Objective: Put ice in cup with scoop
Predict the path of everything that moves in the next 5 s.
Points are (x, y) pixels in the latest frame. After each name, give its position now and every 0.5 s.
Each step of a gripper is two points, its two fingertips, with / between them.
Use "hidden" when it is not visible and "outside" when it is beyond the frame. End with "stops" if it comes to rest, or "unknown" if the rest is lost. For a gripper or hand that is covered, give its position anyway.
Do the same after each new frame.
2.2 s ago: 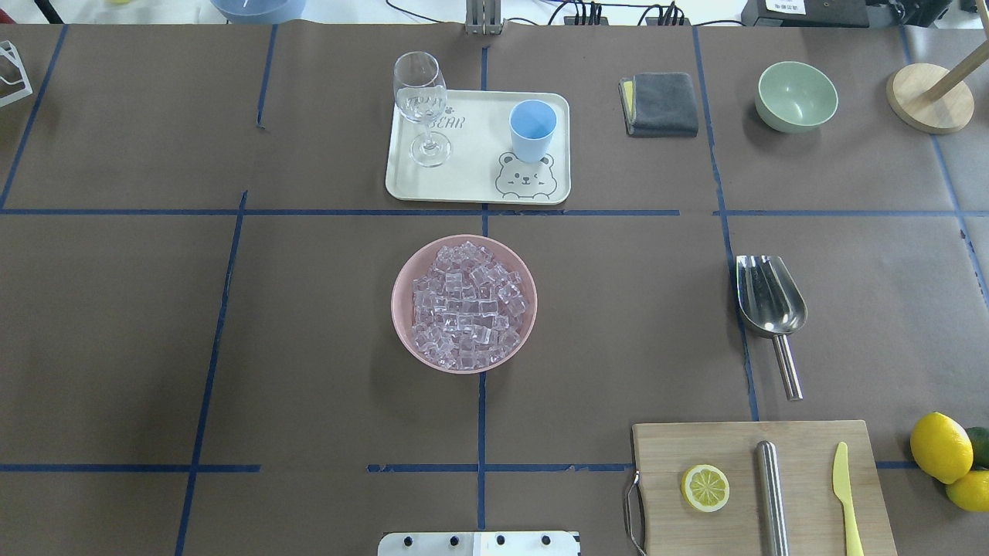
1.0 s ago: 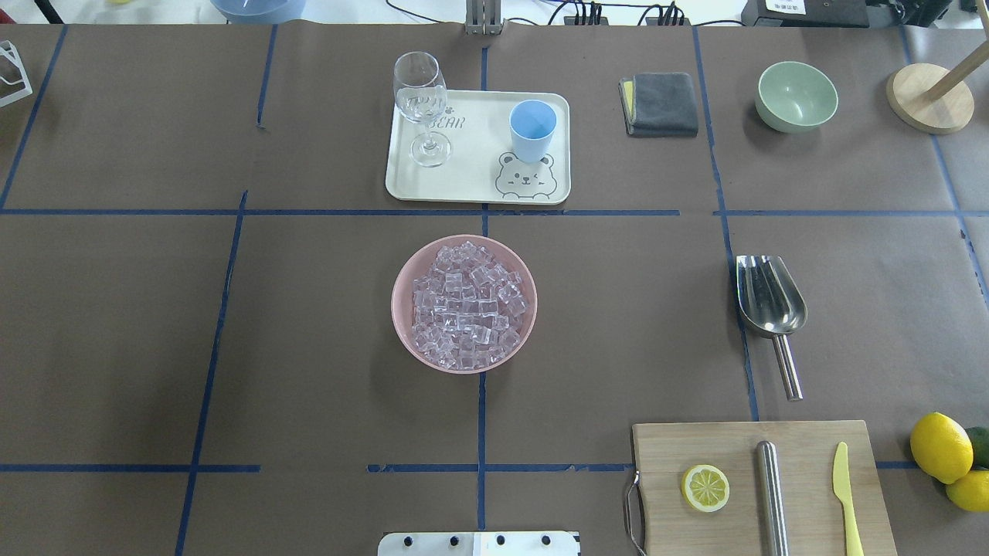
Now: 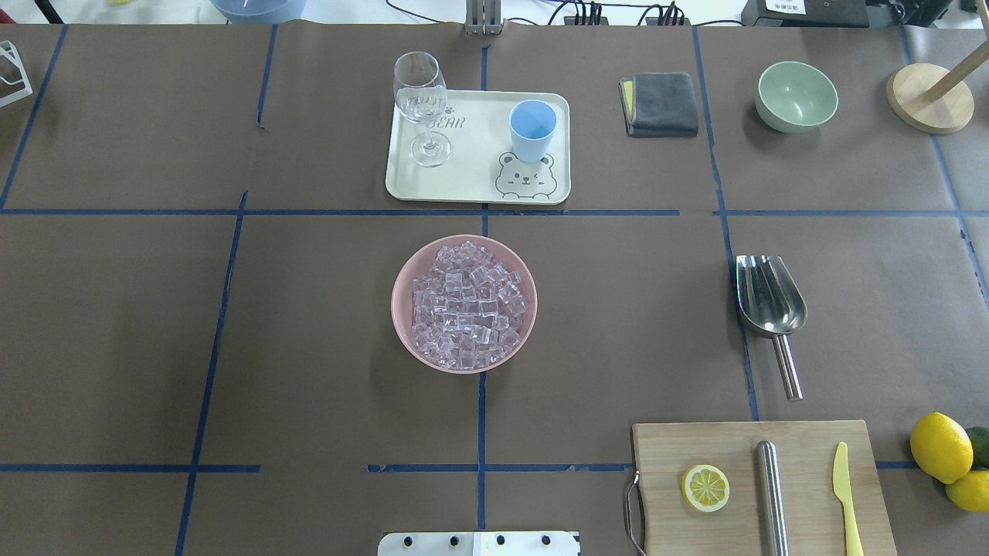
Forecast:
robot's left gripper: outside outside (96, 137)/(115, 187) (246, 171)/(258, 226) (351, 247)/(354, 303) (376, 283)/(374, 338) (392, 282)/(389, 338) (400, 281)/(398, 337) stops
robot's right gripper: outside outside outside outside outside outside outside outside (934, 223)/outside (818, 299)/(880, 294) (769, 354)/(830, 352)

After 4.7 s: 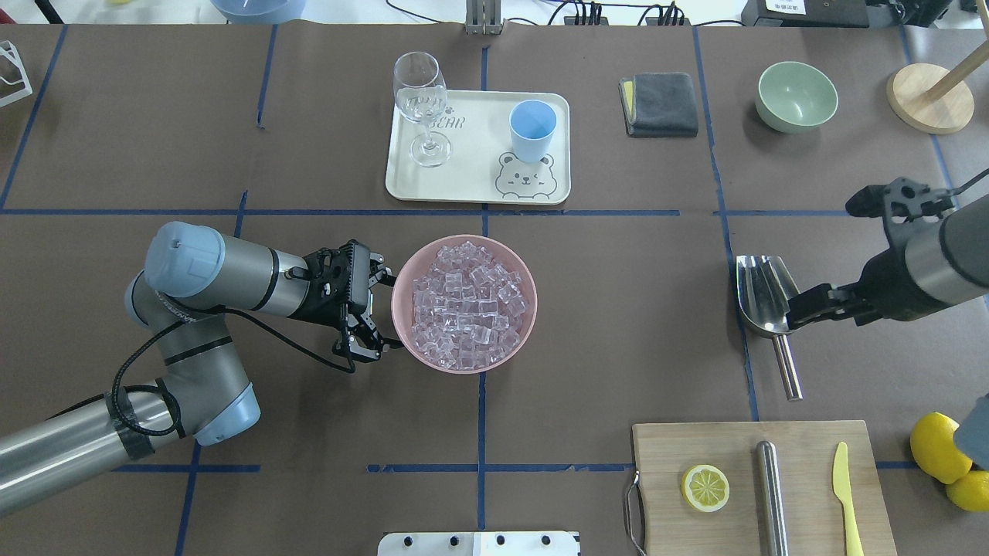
metal scoop: (773, 315) (773, 315) (773, 315) (773, 315) (770, 314) (768, 303) (751, 286) (712, 275) (657, 265) (609, 256) hidden
robot's right gripper: (791, 321)/(853, 317) (768, 364)/(828, 361) (767, 380)/(820, 376) (763, 384)/(811, 380) (769, 388)/(799, 386) (775, 382)/(788, 381) (770, 364)/(784, 362) (755, 354)/(765, 346) (728, 318)/(735, 306) (684, 313)/(693, 299) (638, 324)/(648, 309)

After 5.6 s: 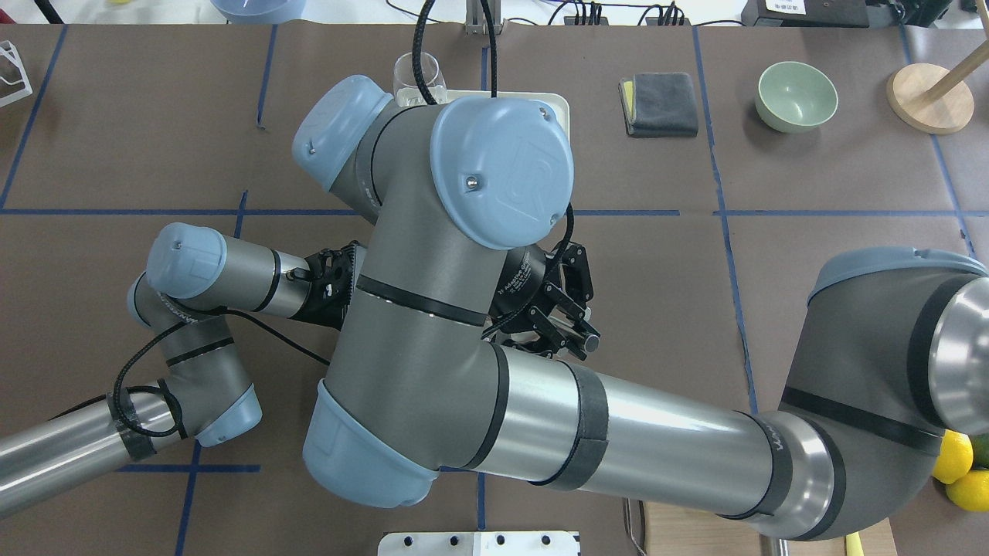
metal scoop: hidden hidden hidden hidden hidden hidden (498, 324) (506, 320) (518, 303) (538, 250) (548, 204)
robot's right gripper: (582, 354)/(592, 338) (595, 366)/(605, 350) (585, 369)/(593, 353) (561, 360)/(569, 346) (556, 359)/(564, 346) (580, 364)/(587, 351) (588, 366)/(595, 352) (601, 367)/(608, 354) (613, 359)/(621, 344) (623, 323)/(633, 310) (623, 290)/(636, 279)

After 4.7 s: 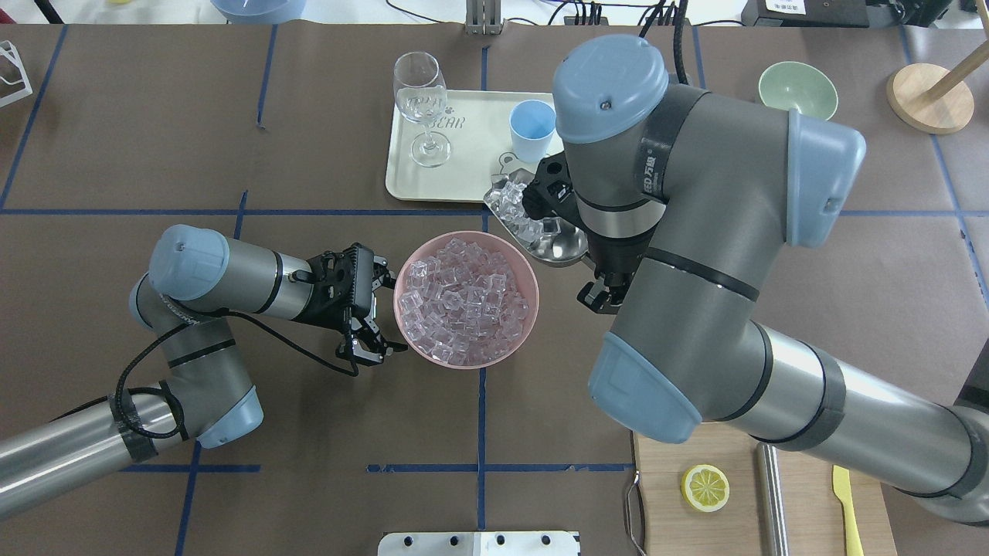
metal scoop: (546, 230) (550, 191) (554, 151) (561, 133) hidden hidden hidden hidden hidden hidden hidden
robot's right gripper: (626, 310)/(637, 298) (621, 277)/(634, 268) (596, 232)/(610, 226) (604, 211)/(618, 205) (639, 194)/(652, 185) (665, 183)/(676, 172) (668, 168)/(678, 155) (676, 161)/(686, 147) stops

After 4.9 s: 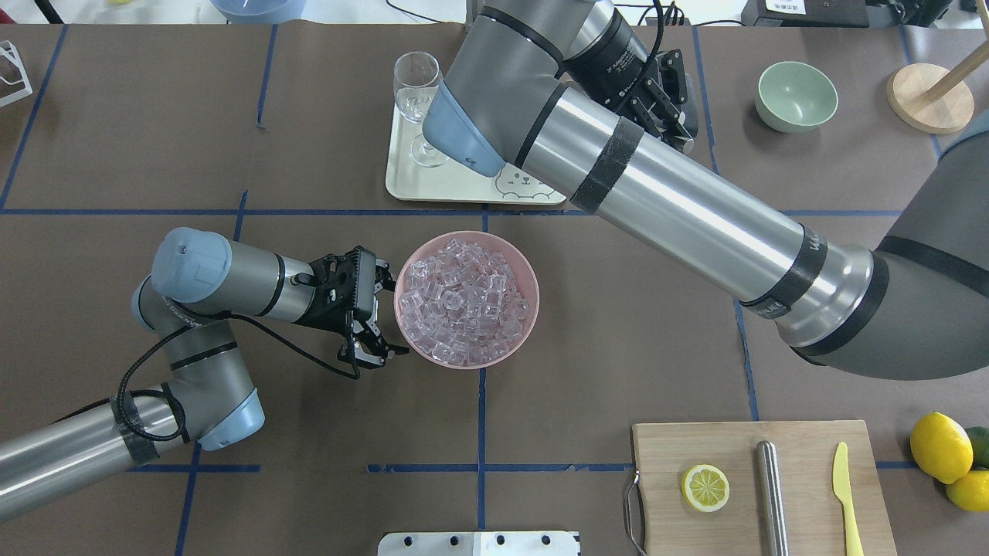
metal scoop: hidden hidden (717, 114) (754, 137) (805, 195) (815, 238) (801, 269) (788, 301) (776, 321) stops
robot's right gripper: (674, 160)/(684, 147) (670, 163)/(681, 152) (733, 183)/(746, 173) (782, 228)/(798, 224) (812, 285)/(829, 285) (820, 341)/(836, 341) (799, 371)/(815, 371) (787, 390)/(802, 390) (782, 405)/(797, 405) stops

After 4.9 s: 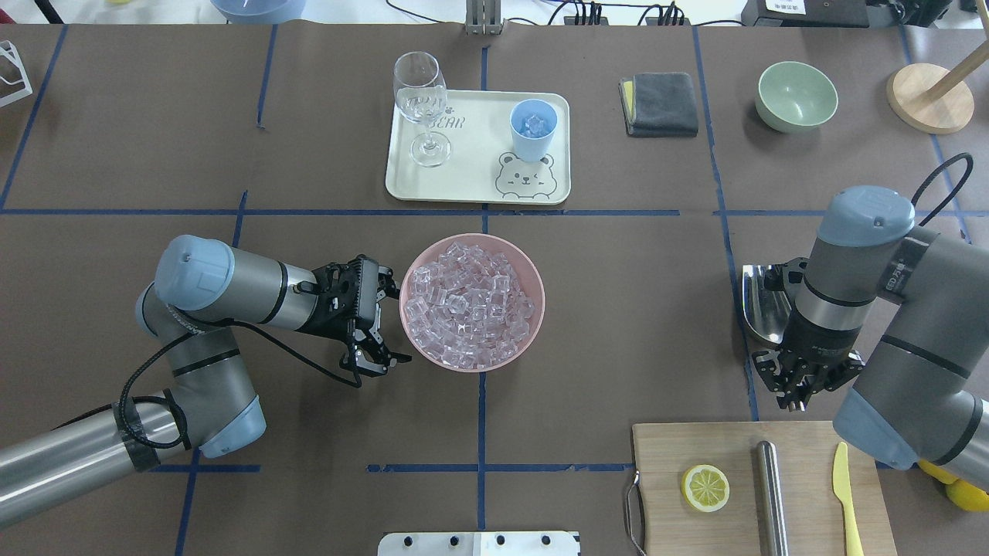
robot's left gripper: (411, 301)/(408, 358) (412, 304)/(409, 361) (413, 305)/(410, 362) (412, 305)/(409, 362) (410, 306)/(406, 363) (409, 306)/(405, 363) (407, 304)/(404, 360) (353, 255)/(354, 309) (259, 172)/(271, 225) (135, 103)/(154, 157) outside
robot's right gripper: (780, 405)/(795, 405) (758, 396)/(791, 396) (750, 334)/(814, 334) (808, 257)/(877, 258) (882, 206)/(949, 204) (984, 187)/outside outside outside stops

